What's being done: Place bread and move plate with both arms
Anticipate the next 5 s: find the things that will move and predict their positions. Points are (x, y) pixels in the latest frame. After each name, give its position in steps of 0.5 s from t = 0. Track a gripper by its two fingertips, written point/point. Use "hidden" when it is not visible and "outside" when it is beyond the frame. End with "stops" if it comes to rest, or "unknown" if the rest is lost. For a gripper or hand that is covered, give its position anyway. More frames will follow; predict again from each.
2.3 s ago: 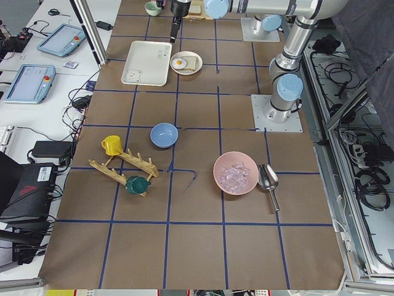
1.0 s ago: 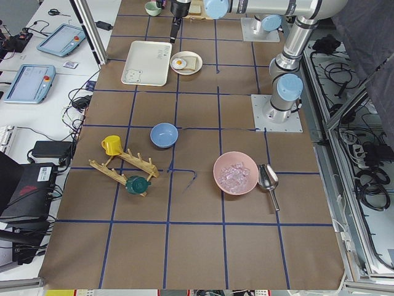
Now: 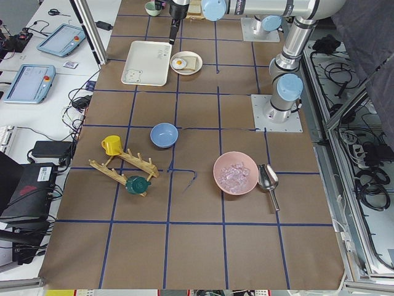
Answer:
robot's right gripper: outside outside outside outside outside (189, 6)/outside (192, 13)/(192, 5) (193, 14)/(193, 7) stops

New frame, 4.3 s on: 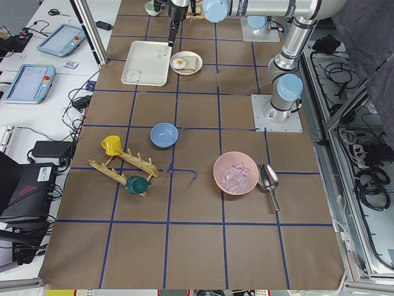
plain bread slice: (194, 10) (194, 10) (194, 10) hidden hidden hidden hidden (182, 43) (183, 46) (183, 48) (184, 50)
robot's left gripper: (170, 47)/(173, 35) (170, 47)/(173, 35) (171, 47)/(173, 35) (171, 47)/(173, 35) (171, 47)/(173, 35) (171, 47)/(173, 35) (173, 47)/(175, 35) (180, 47)/(181, 34) stops
robot's right gripper: (193, 15)/(193, 7) (194, 15)/(194, 8) (194, 13)/(194, 9) (194, 7)/(194, 7) outside outside (188, 26)/(188, 25) (186, 41)/(187, 40) (186, 45)/(186, 44) (187, 48)/(187, 47) (188, 49)/(188, 48)

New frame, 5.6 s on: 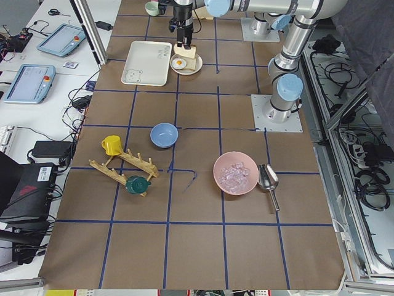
plain bread slice: (185, 51) (184, 52) (183, 53) (183, 56) (184, 59) stops
robot's left gripper: (179, 47)/(180, 35) (179, 47)/(180, 35) (179, 47)/(180, 35) (179, 47)/(180, 35) (179, 47)/(180, 35) (180, 48)/(180, 35) (180, 54)/(180, 42) (183, 70)/(182, 58) (186, 79)/(185, 67) (189, 81)/(189, 69) (189, 81)/(189, 72)
robot's right gripper: (189, 50)/(189, 49) (189, 50)/(189, 49) (187, 52)/(188, 48) (187, 56)/(190, 49) (184, 50)/(187, 44) (175, 29)/(178, 21) (181, 1)/outside outside stops

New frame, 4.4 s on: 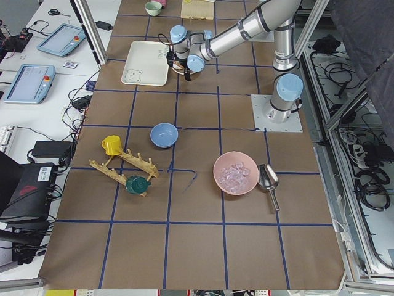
plain bread slice: (185, 60) (185, 60) (185, 60) (183, 60) (178, 58) (163, 53) (155, 55) (148, 59) stops
round cream plate: (186, 63) (186, 63) (186, 63) (184, 62) (179, 61) (165, 55) (156, 57) (149, 60) stops
fried egg: (179, 63) (179, 63) (179, 63) hidden hidden hidden hidden hidden hidden hidden (141, 62)
robot's left gripper: (189, 80)/(188, 69) (189, 81)/(189, 71) (189, 79)/(189, 75) (187, 77)/(187, 77) (181, 73)/(181, 72) (166, 64)/(166, 63) (151, 66)/(151, 65) (150, 73)/(149, 72) (149, 72)/(149, 71) (156, 62)/(154, 50) (181, 52)/(178, 39)

